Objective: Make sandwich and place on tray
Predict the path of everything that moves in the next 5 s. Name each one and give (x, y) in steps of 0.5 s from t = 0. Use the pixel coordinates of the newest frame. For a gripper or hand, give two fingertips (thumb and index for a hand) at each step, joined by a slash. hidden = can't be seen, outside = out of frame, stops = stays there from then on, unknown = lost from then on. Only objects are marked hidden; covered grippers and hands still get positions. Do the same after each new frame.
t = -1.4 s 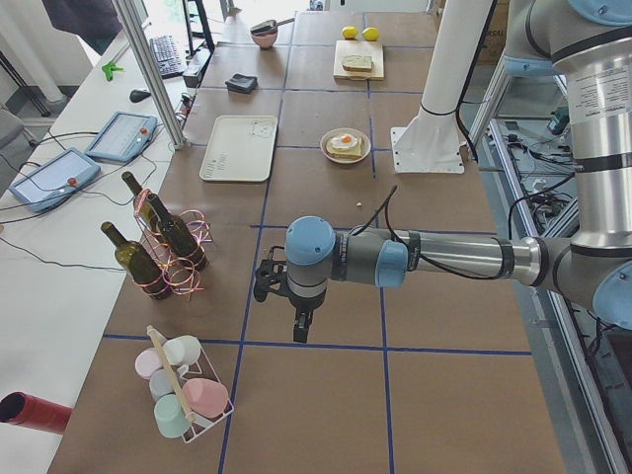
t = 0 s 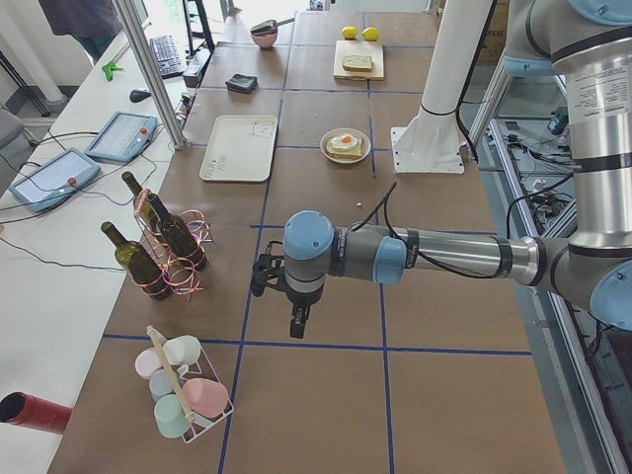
green-handled reacher tool: (115, 65) (115, 65) (115, 65) (115, 65) (115, 65) (107, 61) (102, 58) (96, 57) (87, 60) (83, 65) (79, 70)
hand on the left: outside outside outside (91, 59)/(86, 66) (116, 57)/(115, 64) (111, 57)/(108, 64) (106, 55)/(102, 62) (102, 53)/(98, 60) (98, 56)/(94, 63) (97, 59)/(92, 66) (96, 63)/(90, 70)
robot's right gripper: (335, 7)/(334, 0) (334, 12)/(331, 6) (339, 33)/(339, 29) (346, 55)/(346, 51) (353, 59)/(352, 56) (357, 60)/(356, 57) stops

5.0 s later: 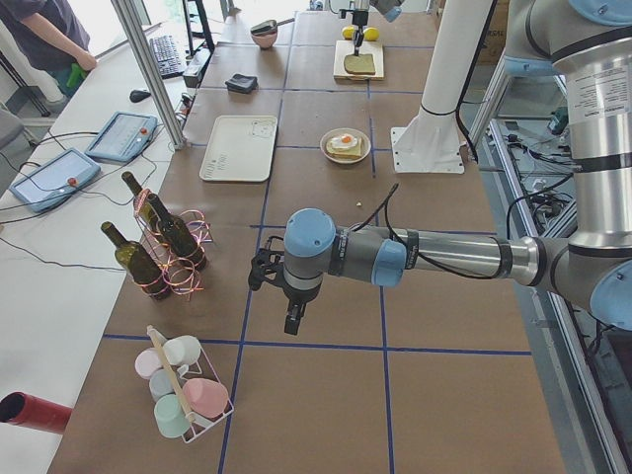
top bread slice: (359, 64) (355, 86) (352, 107) (348, 128) (347, 133) (347, 137) stops
green-handled reacher tool: (79, 70) (79, 71) (80, 71) (80, 72) (82, 60) (84, 47) (87, 33) (92, 18) (96, 5) hidden hidden
hand on the left: (96, 63)/(90, 70) (95, 64)/(89, 71) (94, 65)/(88, 71) (93, 65)/(87, 72) (93, 54)/(87, 61) (94, 43)/(88, 50) outside outside outside outside outside
robot's left gripper: (293, 328)/(302, 294) (293, 330)/(303, 295) (295, 332)/(304, 298) (295, 333)/(304, 299) (296, 334)/(305, 300) (296, 335)/(305, 300) (297, 335)/(305, 301) (293, 331)/(303, 297) (274, 308)/(290, 278) (244, 260)/(267, 235) (263, 203)/(281, 179)
robot's right gripper: (357, 58)/(357, 58) (345, 65)/(344, 65) (338, 89)/(338, 90) (347, 119)/(347, 119) (349, 131)/(349, 131) (347, 132)/(346, 132) (342, 126)/(341, 125) (326, 100)/(327, 93) (306, 70)/(304, 60) (308, 34)/(304, 24) (328, 10)/(324, 1)

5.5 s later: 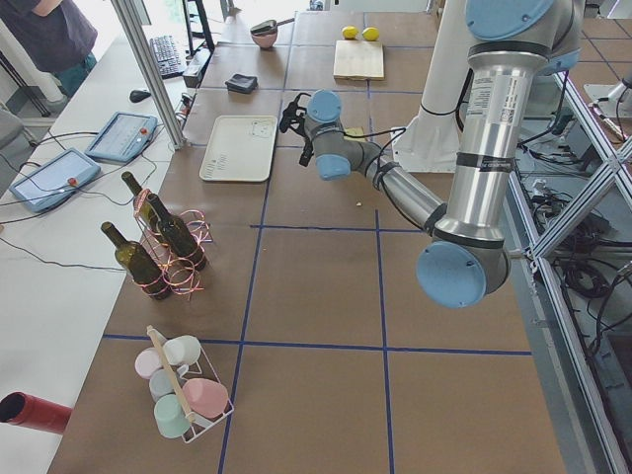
top bread slice: (348, 139) (348, 139) (348, 139) (348, 139) (348, 139) (347, 138) (336, 135) (300, 128) (265, 120) (247, 120) (243, 128)
white plate with bread and fried egg: (346, 146) (346, 146) (346, 146) (346, 146) (346, 146) (345, 144) (334, 141) (299, 134) (265, 127) (247, 127) (243, 134)
green-handled reacher tool: hidden hidden hidden (102, 2) (106, 4) hidden hidden hidden (73, 12) (69, 15) (62, 20)
hand on the left: outside outside outside outside outside outside outside outside (80, 7)/(76, 14) (75, 11)/(70, 18) (65, 19)/(60, 26)
robot's left gripper: (306, 161)/(318, 138) (332, 164)/(335, 144) (340, 166)/(339, 153) (340, 170)/(340, 160) (343, 168)/(343, 161) (344, 166)/(344, 163) (344, 158)/(344, 157) (318, 148)/(318, 147) (270, 144)/(270, 143) (241, 150)/(241, 150) (237, 158)/(237, 154)

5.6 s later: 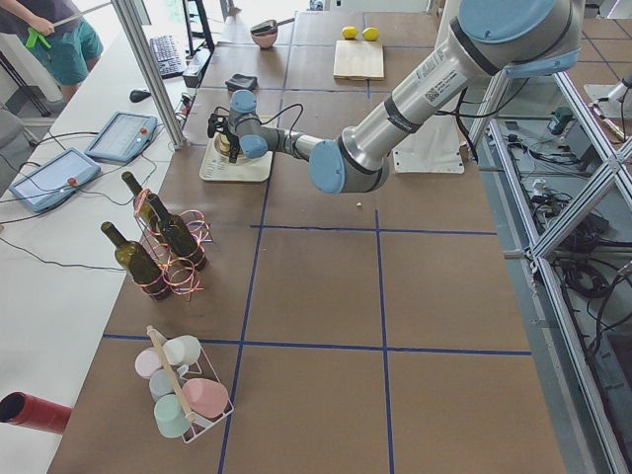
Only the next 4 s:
green-handled reacher tool: (54, 27) hidden hidden hidden hidden (33, 35) (55, 57) hidden hidden
hand on the left: (53, 28)/(47, 35) (40, 38)/(36, 46) (27, 49)/(24, 57) (26, 48)/(24, 57) (37, 39)/(33, 48) (45, 34)/(40, 42) (48, 36)/(45, 44) (51, 36)/(49, 45) (54, 36)/(53, 46)
robot's left gripper: (233, 163)/(236, 151) (247, 165)/(253, 146) (253, 195)/(265, 175) (264, 285)/(277, 256) (306, 342)/(311, 308) (314, 348)/(317, 312) stops

